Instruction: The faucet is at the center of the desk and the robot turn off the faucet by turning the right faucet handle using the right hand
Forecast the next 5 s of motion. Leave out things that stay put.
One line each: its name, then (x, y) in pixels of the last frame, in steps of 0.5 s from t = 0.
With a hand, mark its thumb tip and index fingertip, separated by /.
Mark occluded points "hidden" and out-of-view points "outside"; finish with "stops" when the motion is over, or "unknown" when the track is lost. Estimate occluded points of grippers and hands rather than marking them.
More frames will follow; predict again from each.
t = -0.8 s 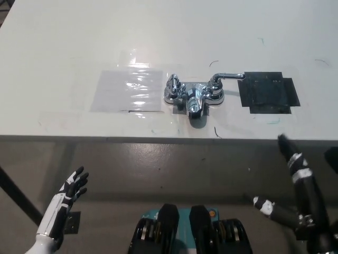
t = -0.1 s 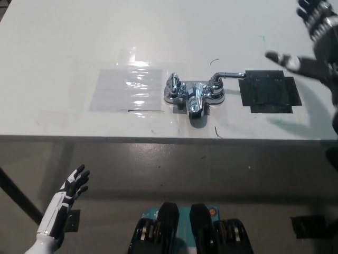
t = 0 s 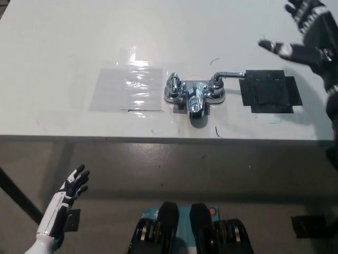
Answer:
chrome faucet lever handle: (226, 78) (226, 78) (226, 78) (226, 78) (226, 78) (223, 79) (219, 80) (216, 81) (221, 83) stops
left robot hand: (74, 182)/(83, 166) (75, 181)/(85, 164) (76, 180)/(87, 163) (77, 179)/(87, 161) (77, 178)/(87, 160) (78, 177)/(88, 159) (78, 176)/(89, 158) stops
right robot hand: (259, 43)/(286, 0) (227, 46)/(247, 6) (215, 65)/(233, 30) (213, 71)/(230, 36) (207, 74)/(224, 39) (203, 86)/(219, 52) (198, 96)/(213, 61) (192, 94)/(207, 49) (156, 98)/(173, 45) (164, 81)/(189, 25) (188, 65)/(221, 7)

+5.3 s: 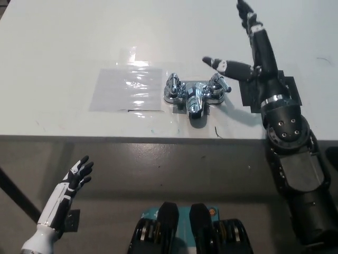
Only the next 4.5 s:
chrome faucet lever handle: (220, 83) (220, 83) (220, 83) (217, 83) (213, 83) (210, 83) (216, 83) (216, 83) (216, 83) (212, 84)
right robot hand: (203, 59)/(239, 0) (206, 93)/(236, 45) (197, 91)/(226, 48) (188, 85)/(218, 44) (183, 85)/(214, 44) (181, 95)/(209, 48) (189, 76)/(227, 31) (246, 33)/(303, 3) (278, 100)/(333, 41) (257, 205)/(305, 152)

